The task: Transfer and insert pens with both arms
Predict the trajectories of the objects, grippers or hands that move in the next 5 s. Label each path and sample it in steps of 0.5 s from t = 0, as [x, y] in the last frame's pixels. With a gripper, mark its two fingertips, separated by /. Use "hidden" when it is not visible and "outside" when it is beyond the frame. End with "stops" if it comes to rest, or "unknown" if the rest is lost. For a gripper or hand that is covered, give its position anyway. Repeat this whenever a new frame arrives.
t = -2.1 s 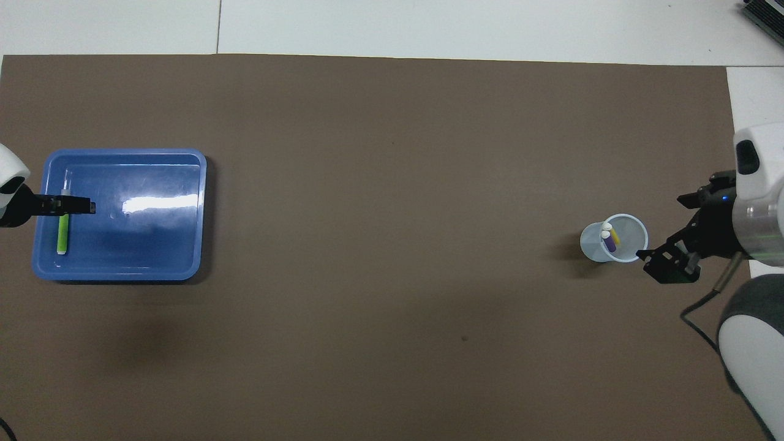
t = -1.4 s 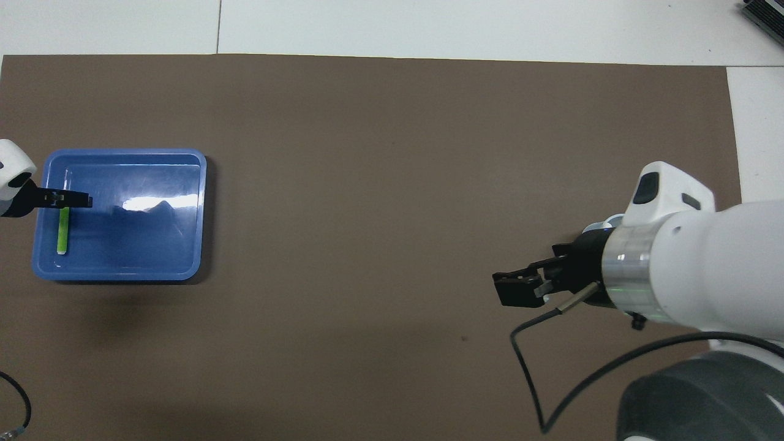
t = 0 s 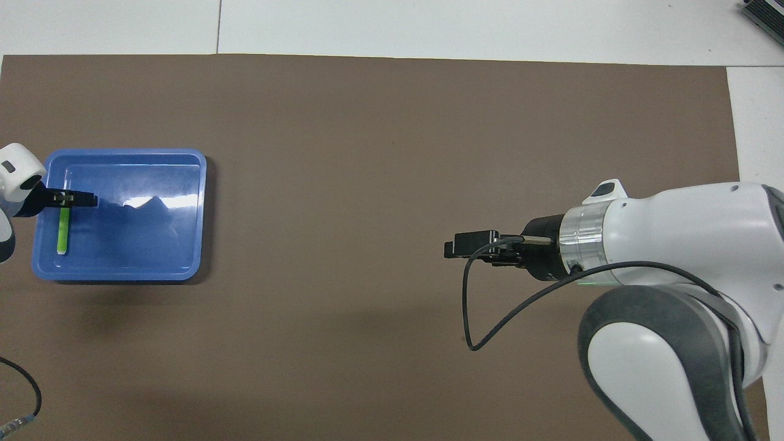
green pen: [64, 224] [65, 224] [72, 225] [78, 224] [85, 220] [87, 210] [85, 200] [85, 186] [117, 171] [178, 178] [220, 195]
robot's left gripper: [92, 199]/[57, 199] [91, 199]/[61, 198] [84, 196]/[72, 196] [83, 194]/[75, 194] [89, 190]/[81, 191] [88, 178]/[81, 181] [77, 170]/[70, 175] [64, 160]/[60, 170] [87, 152]/[86, 163] [144, 166]/[144, 178] [181, 187]/[182, 200]
robot's right gripper: [492, 259]/[449, 251] [487, 259]/[444, 247] [486, 260]/[443, 247] [486, 261]/[444, 248] [481, 263]/[438, 249] [479, 263]/[436, 248] [479, 264]/[437, 249] [479, 264]/[437, 249] [479, 264]/[437, 249] [466, 261]/[427, 241] [450, 255]/[414, 230]

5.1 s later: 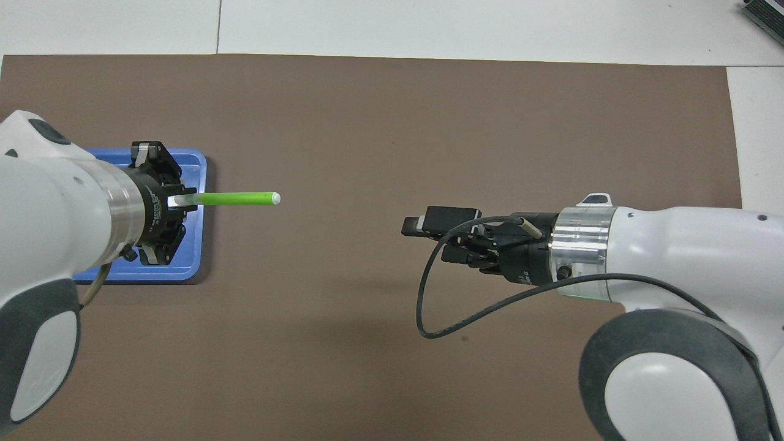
green pen: [227, 198] [241, 213] [256, 227] [260, 229] [261, 231] [260, 233] [261, 235] [261, 234] [266, 234] [290, 235] [397, 257]
robot's left gripper: [188, 192]/[189, 204] [197, 207]/[199, 220] [210, 219]/[211, 232] [216, 224]/[217, 237] [216, 225]/[217, 238] [214, 226]/[216, 239] [216, 229]/[218, 242] [215, 229]/[218, 243] [211, 213]/[219, 262] [205, 201]/[217, 275] [172, 190]/[154, 261]
robot's right gripper: [442, 252]/[406, 227] [401, 244]/[366, 214] [365, 253]/[330, 223] [337, 259]/[306, 231] [322, 247]/[293, 219] [312, 238]/[292, 219] [308, 234]/[295, 222] [303, 229]/[296, 221] [304, 228]/[297, 220] [329, 223]/[321, 217] [402, 252]/[392, 251]

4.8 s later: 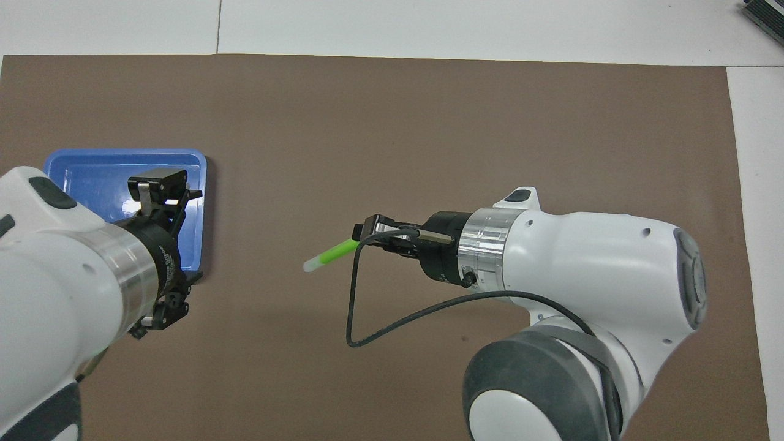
green pen: [343, 250] [488, 270] [579, 258] [636, 238] [624, 234] [617, 236] stops
robot's left gripper: [189, 194]/[189, 268] [109, 197]/[66, 253] [38, 232]/outside [11, 246]/outside [11, 232]/outside [38, 223]/outside [72, 223]/outside [75, 230]/[2, 231] [66, 230]/outside [69, 232]/outside [70, 233]/outside
robot's right gripper: [372, 238]/[362, 235] [480, 257]/[470, 261] [591, 245]/[583, 253] [637, 217]/[630, 226] [624, 215]/[618, 224] [631, 207]/[614, 235] [645, 211]/[610, 254] [632, 237]/[587, 269] [642, 224]/[591, 247] [631, 211]/[579, 228] [637, 210]/[584, 226]

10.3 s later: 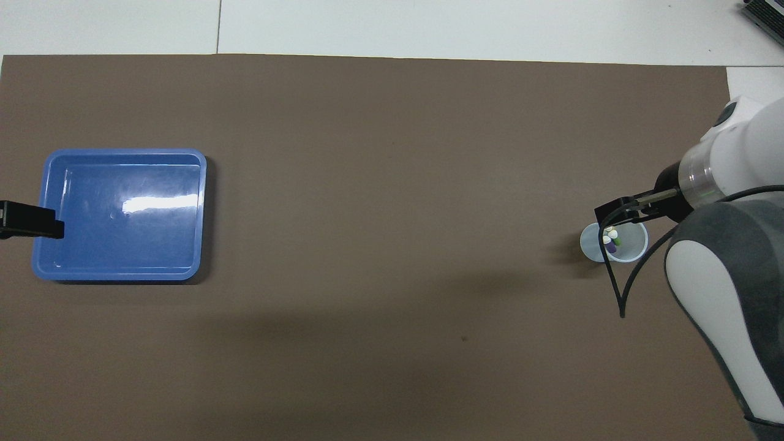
robot's left gripper: [55, 229]/outside [45, 227]/outside [36, 204]/outside [25, 184]/outside [17, 182]/outside [19, 192]/outside [26, 193]/outside [26, 193]/outside [26, 188]/outside [47, 187]/outside [58, 188]/outside

